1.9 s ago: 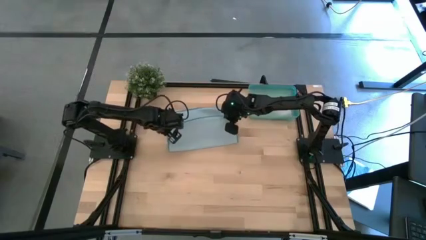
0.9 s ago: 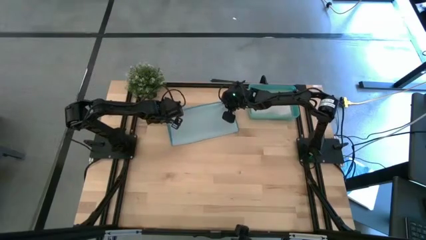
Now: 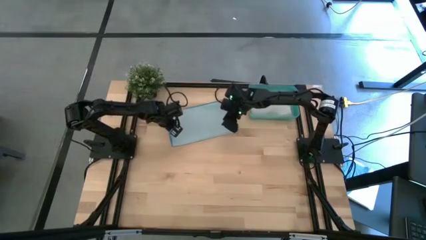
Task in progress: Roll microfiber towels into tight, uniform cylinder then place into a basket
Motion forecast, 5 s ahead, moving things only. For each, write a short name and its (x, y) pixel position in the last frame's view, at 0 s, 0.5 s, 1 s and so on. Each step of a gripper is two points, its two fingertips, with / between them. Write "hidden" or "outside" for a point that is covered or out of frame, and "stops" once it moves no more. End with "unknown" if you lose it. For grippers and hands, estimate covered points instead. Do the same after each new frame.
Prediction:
light blue microfiber towel: (202, 123) (202, 127) (202, 130) (202, 132) (202, 133) (203, 133) (202, 134) stops
robot's left gripper: (171, 122)/(173, 124) (169, 131)/(171, 133) (175, 149)/(176, 151) (176, 132)/(178, 135) (173, 143)/(175, 146) (181, 144)/(182, 147) (180, 146)/(182, 149) (181, 154)/(183, 157) (183, 144)/(185, 147) (182, 148)/(183, 151) (184, 151)/(185, 154)
robot's right gripper: (222, 124)/(223, 120) (226, 126)/(228, 121) (225, 125)/(227, 120) (226, 130)/(227, 125) (225, 123)/(227, 118) (223, 120)/(224, 115) (225, 126)/(226, 121) (222, 118)/(223, 113) (220, 129)/(220, 124) (218, 137)/(217, 132) (217, 132)/(216, 126)

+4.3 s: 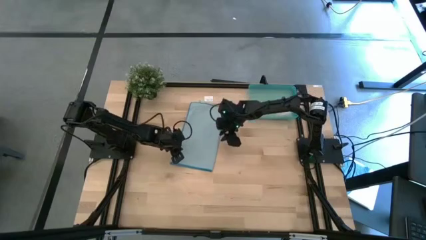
light blue microfiber towel: (200, 136) (201, 137) (201, 137) (200, 137) (200, 137) (200, 137) (199, 137) (196, 131) (194, 124) (197, 118) (198, 117)
robot's right gripper: (222, 140)/(220, 135) (218, 135)/(217, 129) (218, 136)/(215, 130) (222, 162)/(217, 157) (221, 166)/(216, 162) (223, 169)/(218, 165) (220, 170)/(216, 165) (215, 160)/(215, 160) (203, 139)/(203, 139) (207, 116)/(207, 116) (211, 116)/(211, 116)

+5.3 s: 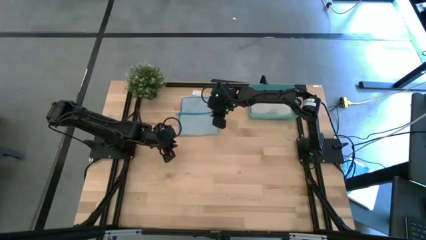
robot's left gripper: (176, 143)/(178, 146) (177, 139)/(178, 142) (178, 136)/(179, 139) (178, 136)/(179, 140) (182, 135)/(183, 139) (183, 135)/(184, 139) (182, 136)/(183, 139) (181, 131)/(182, 134) (182, 134)/(182, 137) (182, 138)/(182, 138) (187, 126)/(187, 126)
robot's right gripper: (212, 116)/(212, 113) (213, 131)/(212, 126) (214, 137)/(213, 131) (216, 135)/(215, 129) (217, 133)/(217, 133) stops

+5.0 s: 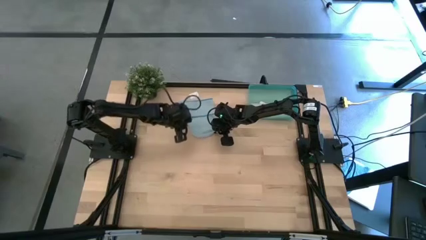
light blue microfiber towel: (198, 118) (200, 118) (201, 117) (202, 115) (204, 126) stops
robot's left gripper: (187, 126)/(187, 126) (183, 121)/(183, 121) (184, 123)/(184, 123) (184, 124)/(184, 124) (187, 139)/(187, 139) (188, 144)/(188, 144) (187, 134)/(187, 134) (184, 132)/(184, 133) (183, 130)/(184, 133) (191, 133)/(191, 136) (190, 133)/(190, 136)
robot's right gripper: (216, 134)/(216, 134) (216, 135)/(216, 134) (213, 133)/(213, 133) (216, 120)/(216, 119) (219, 133)/(219, 133) (218, 132)/(219, 131) (219, 133)/(219, 133) (218, 133)/(218, 132) (217, 134)/(218, 131) (216, 131)/(217, 127) (219, 127)/(219, 123)

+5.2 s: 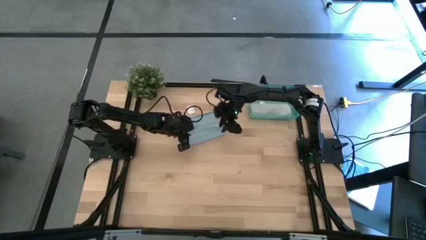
robot's left gripper: (190, 132)/(191, 135) (190, 126)/(191, 129) (189, 125)/(190, 128) (189, 125)/(190, 128) (189, 125)/(190, 128) (189, 132)/(189, 135) (188, 137)/(188, 140) (186, 134)/(187, 138) (187, 127)/(188, 130) (190, 119)/(191, 122) (190, 124)/(190, 128)
robot's right gripper: (222, 131)/(220, 126) (219, 138)/(216, 133) (221, 138)/(219, 132) (221, 135)/(221, 134) (218, 136)/(218, 136) (216, 133)/(216, 133) (216, 130)/(216, 130) (217, 124)/(217, 124) (215, 123)/(216, 123) (216, 124)/(216, 124) (215, 129)/(215, 129)

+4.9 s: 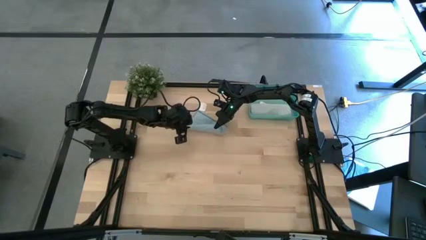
robot's left gripper: (190, 124)/(190, 127) (189, 124)/(189, 128) (188, 128)/(188, 129) (192, 131)/(192, 131) (190, 133)/(190, 133) (191, 130)/(191, 130) stops
robot's right gripper: (215, 128)/(215, 128) (215, 129)/(215, 128) (215, 129)/(215, 128) (215, 128)/(215, 128) (217, 126)/(217, 126) (219, 129)/(220, 129) (220, 129)/(221, 129) (220, 130)/(221, 129) (222, 128)/(224, 126) (232, 121)/(233, 119) (235, 116)/(236, 113)

